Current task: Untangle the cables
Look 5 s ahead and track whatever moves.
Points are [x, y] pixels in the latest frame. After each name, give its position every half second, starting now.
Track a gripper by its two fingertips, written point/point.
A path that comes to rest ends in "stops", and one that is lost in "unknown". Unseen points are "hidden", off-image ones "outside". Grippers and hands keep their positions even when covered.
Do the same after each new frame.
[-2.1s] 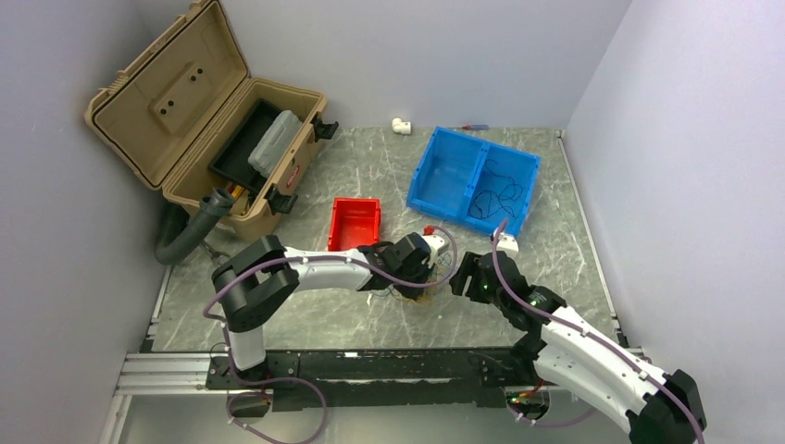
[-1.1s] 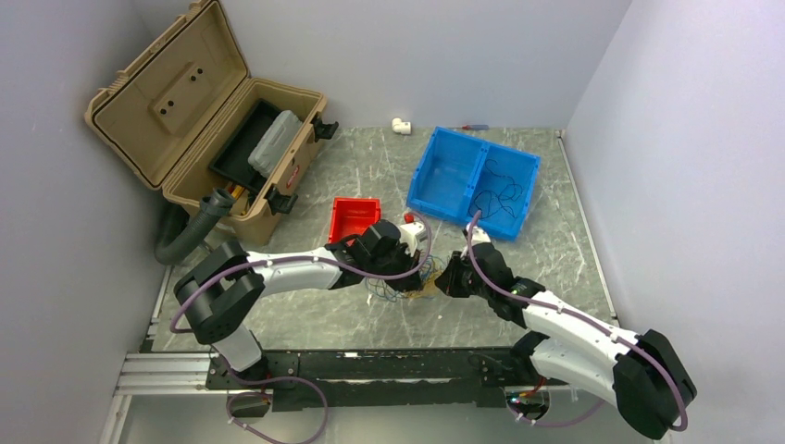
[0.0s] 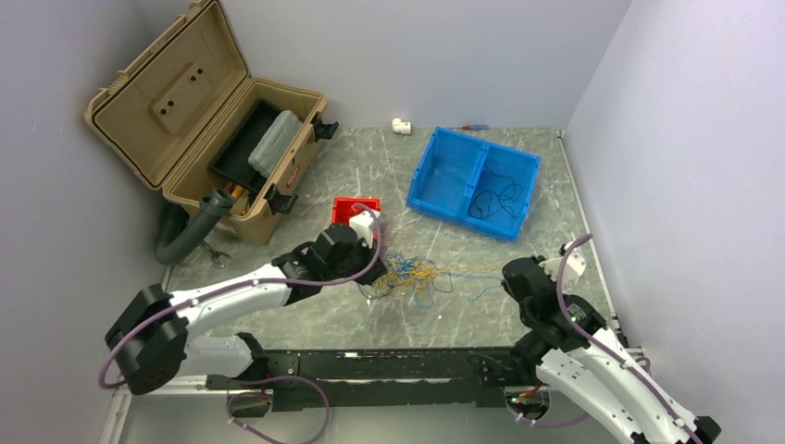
tangled yellow cable: [411, 275] [395, 264] [393, 265] [382, 282] [387, 286] [388, 288] [386, 284] [384, 287] [387, 285] [392, 277] [409, 270]
thin blue cable: [439, 276] [448, 269] [449, 270] [412, 275] [404, 281] [401, 283] [398, 286] [398, 290] [400, 293] [400, 292] [416, 283]
thin blue cable: [401, 272] [397, 264] [400, 266] [394, 277] [388, 282] [385, 285] [382, 287] [386, 291] [388, 294] [387, 291] [401, 278]
thin black cable: [405, 276] [400, 272] [401, 273] [393, 281] [391, 284] [389, 285] [387, 285] [386, 286] [387, 285] [391, 278] [397, 260]
robot's left gripper: [385, 269]/[385, 269] [354, 248]/[354, 248] [349, 249]/[349, 249] [364, 254]/[364, 254] [386, 261]/[386, 261] [387, 262]/[387, 262] [389, 250]/[389, 250] [388, 247]/[388, 247] [394, 249]/[394, 249] [400, 243]/[400, 243] [373, 208]/[373, 208]
robot's right gripper: [514, 271]/[515, 271] [539, 266]/[539, 266] [540, 264]/[540, 264] [475, 251]/[498, 257] [416, 269]/[434, 261] [413, 273]/[431, 265] [411, 284]/[431, 282] [408, 281]/[423, 273] [408, 280]/[422, 268] [397, 284]/[403, 281] [453, 278]/[453, 278]

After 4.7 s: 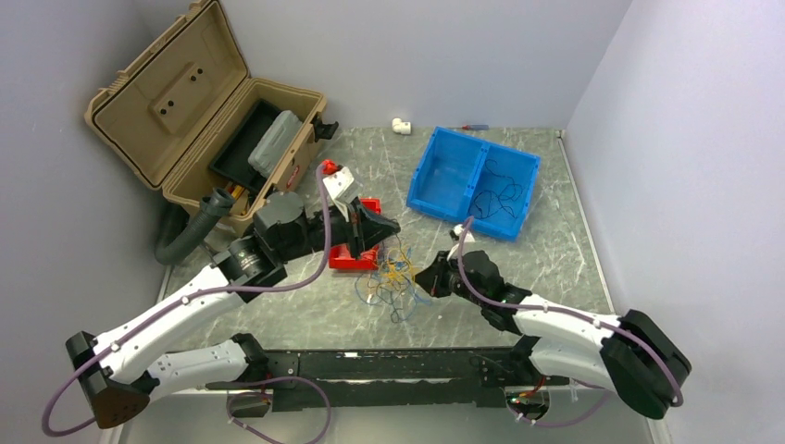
tangled yellow cable: [395, 272] [412, 268] [409, 274] [402, 290] [407, 293] [410, 295] [413, 296] [415, 297] [418, 294] [432, 286] [442, 279]
thin blue cable: [399, 291] [421, 280] [415, 284] [399, 296] [401, 298] [401, 299] [402, 300] [403, 300] [405, 299] [419, 289] [427, 284]
thin blue cable: [386, 288] [406, 274] [400, 277] [382, 288] [383, 291] [385, 293] [386, 294] [387, 295] [390, 296] [411, 289] [420, 285]
thin black cable: [394, 274] [397, 257] [394, 267] [389, 286] [393, 290] [396, 292] [397, 293] [398, 293] [404, 284] [424, 265] [441, 254]
robot's left gripper: [399, 226]/[399, 226] [350, 203]/[350, 203] [373, 221]/[373, 221] [396, 238]/[396, 238] [412, 242]/[412, 242] [417, 242]/[417, 242] [418, 244]/[418, 244] [422, 248]/[422, 248] [415, 228]/[423, 255] [373, 237]/[391, 264] [383, 238]/[402, 263]
robot's right gripper: [414, 276]/[414, 276] [479, 277]/[479, 278] [455, 261]/[477, 263] [405, 274]/[421, 257] [394, 272]/[405, 247] [412, 273]/[423, 243] [407, 281]/[418, 251] [391, 273]/[399, 244] [395, 253]/[395, 252] [418, 231]/[419, 231] [419, 221]/[419, 220]

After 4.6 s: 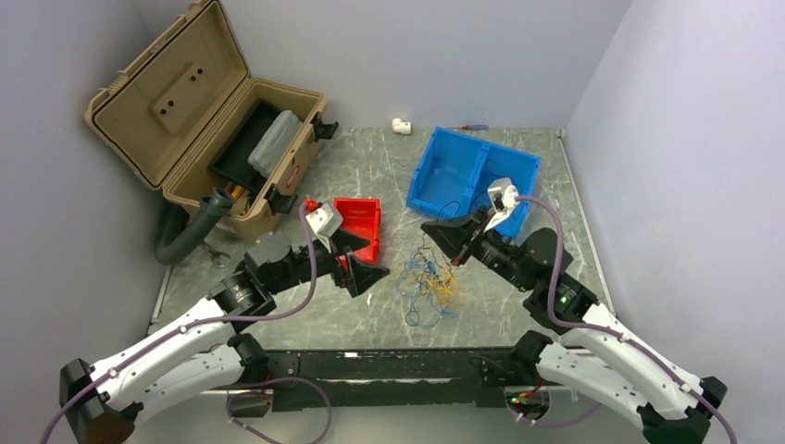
tangled yellow cable: [438, 283] [443, 277] [448, 270] [454, 264] [435, 268] [421, 276] [417, 284] [417, 283] [416, 284] [411, 288] [406, 291]
thin blue cable: [424, 286] [428, 283] [432, 280] [435, 277] [421, 283] [409, 290] [405, 294] [404, 293] [403, 293] [398, 294] [394, 295]
thin blue cable: [418, 287] [421, 284] [423, 281] [426, 278] [409, 287] [392, 296] [381, 303] stops
thin black cable: [430, 259] [445, 251] [461, 244] [476, 237] [491, 248] [476, 266] [431, 285] [433, 282] [441, 281] [448, 291] [454, 301]
robot's left gripper: [370, 242]/[389, 268] [391, 238]/[408, 263] [428, 264]/[428, 265] [410, 280]/[410, 280] [357, 277]/[357, 277] [338, 275]/[338, 275] [344, 279]/[357, 286] [348, 253]/[370, 267] [374, 258]/[396, 277] [377, 258]/[397, 279] [371, 257]/[390, 279]
robot's right gripper: [423, 223]/[423, 223] [419, 220]/[419, 220] [421, 212]/[421, 212] [506, 182]/[507, 182] [599, 191]/[599, 191] [542, 221]/[543, 221] [461, 261]/[496, 264] [475, 258]/[512, 272] [514, 245]/[549, 267] [433, 271]/[464, 271] [414, 286]/[441, 284]

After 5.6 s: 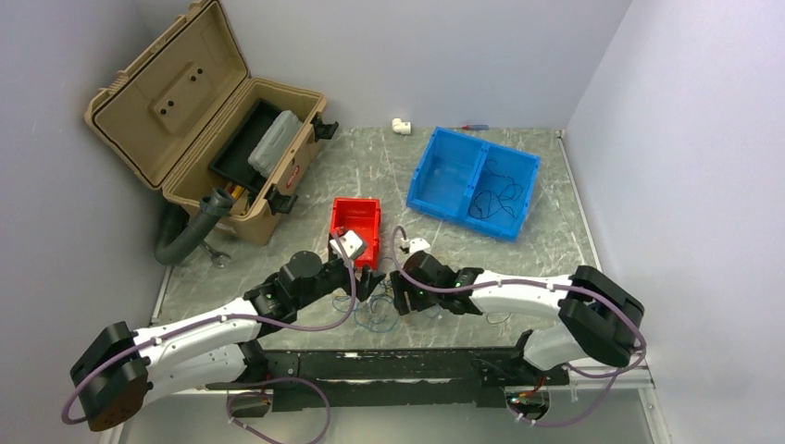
tangled yellow cable: [400, 292] [397, 281] [401, 274] [408, 269] [414, 265] [399, 255] [378, 251] [377, 258] [389, 268] [392, 265] [390, 257]
thin blue cable: [386, 299] [396, 293] [404, 289] [411, 285] [415, 281] [428, 256] [428, 254] [418, 249] [412, 251] [414, 253] [430, 253]
thin blue cable: [372, 307] [374, 299] [382, 294] [393, 290] [401, 288] [383, 267] [364, 268] [360, 277] [368, 286] [372, 283] [375, 272]
thin black cable: [453, 303] [453, 299] [454, 296] [457, 294] [461, 292] [452, 279] [433, 273] [429, 277] [434, 289] [440, 292] [444, 287]
robot's left gripper: [365, 251]/[385, 273] [367, 253]/[386, 276] [371, 257]/[389, 282] [381, 245]/[398, 273] [403, 258]/[411, 271] [384, 244]/[384, 244] [356, 240]/[356, 240] [366, 251]/[366, 251] [377, 262]/[377, 262] [383, 264]/[383, 264] [371, 253]/[371, 253]
robot's right gripper: [396, 304]/[417, 296] [399, 287]/[400, 286] [412, 274]/[412, 274] [417, 269]/[417, 269] [417, 270]/[418, 270] [460, 264]/[463, 264] [509, 263]/[517, 267] [440, 269]/[469, 265] [392, 283]/[409, 263] [410, 256]/[410, 256] [480, 253]/[480, 253]

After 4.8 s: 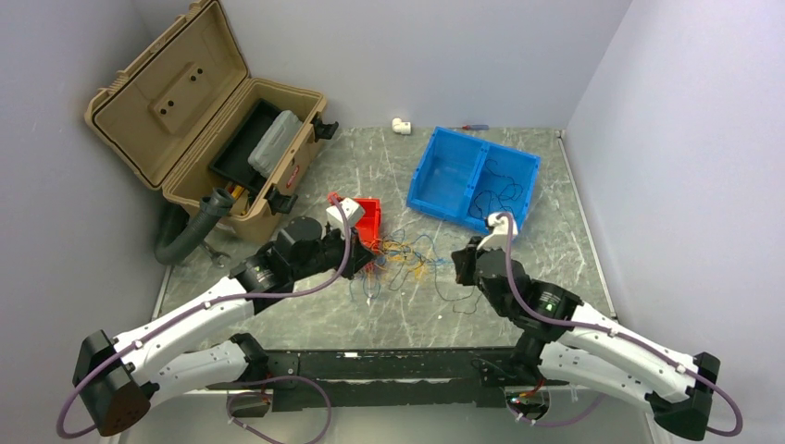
tangled yellow cable: [395, 258] [378, 255] [373, 253] [371, 253] [377, 261] [374, 268] [374, 271] [373, 277] [373, 286] [374, 297] [358, 294]
thin blue cable: [423, 253] [444, 254] [432, 254] [422, 255] [420, 258] [417, 259] [417, 260] [415, 243] [423, 203] [448, 132] [437, 123]
thin blue cable: [377, 272] [373, 270] [372, 270] [373, 271] [375, 277] [371, 283] [372, 284] [380, 283] [387, 286] [391, 296] [377, 294]
thin black cable: [444, 286] [444, 291] [431, 289] [422, 290] [430, 301] [430, 306] [430, 307] [428, 307] [429, 308] [437, 311] [423, 312]
robot's left gripper: [375, 255]/[375, 255] [358, 250]/[358, 250] [342, 243]/[342, 243] [362, 242]/[362, 242] [368, 255]/[368, 255] [362, 260]/[362, 260] [361, 260]/[361, 260] [361, 260]/[361, 260] [360, 288]/[360, 288] [360, 290]/[360, 290] [348, 290]/[348, 290]
robot's right gripper: [455, 252]/[455, 252] [524, 255]/[524, 256] [540, 257]/[541, 257] [429, 281]/[451, 266] [421, 249]/[445, 234] [418, 247]/[439, 233] [398, 257]/[413, 240] [392, 252]/[392, 252] [452, 155]/[452, 155] [476, 124]/[477, 124] [461, 124]/[461, 124]

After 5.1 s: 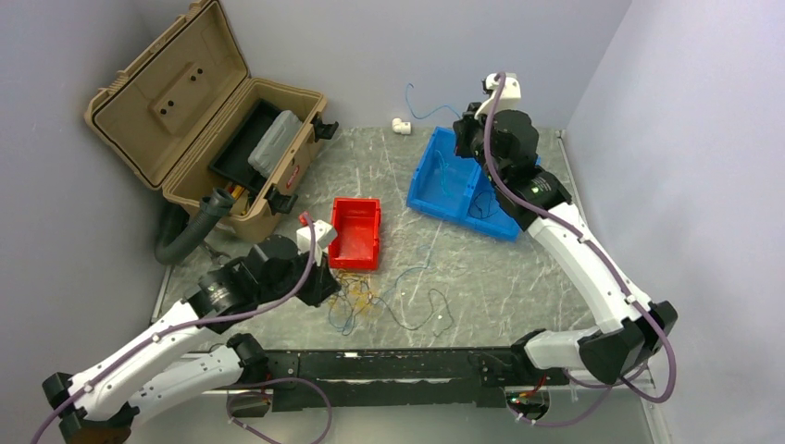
tangled yellow cable: [352, 292] [323, 289] [323, 285] [326, 281] [330, 281] [336, 286] [374, 282] [408, 269] stops
thin blue cable: [433, 125] [433, 131] [447, 134] [453, 163] [448, 181] stops
thin blue cable: [372, 293] [344, 292] [343, 290] [343, 290] [345, 289] [349, 291] [373, 290] [395, 280] [399, 287] [411, 288] [422, 285]
thin black cable: [417, 312] [383, 310] [381, 309] [381, 309] [381, 309] [384, 309] [412, 309] [428, 303] [431, 305] [436, 304] [441, 303]
robot's left gripper: [339, 286]/[339, 286] [307, 283]/[307, 283] [307, 280]/[307, 280] [311, 277]/[311, 277] [313, 276]/[313, 276] [324, 278]/[324, 278] [364, 278]/[364, 278] [399, 255]/[399, 255] [405, 264]/[405, 264] [399, 261]/[399, 261] [391, 266]/[391, 266]
robot's right gripper: [456, 124]/[457, 124] [451, 124]/[452, 125] [461, 137]/[462, 137] [465, 158]/[465, 158] [451, 169]/[467, 180] [443, 165]/[465, 173] [434, 215]/[455, 212] [435, 261]/[447, 248] [430, 272]/[433, 265] [453, 253]/[453, 253] [496, 248]/[496, 248]

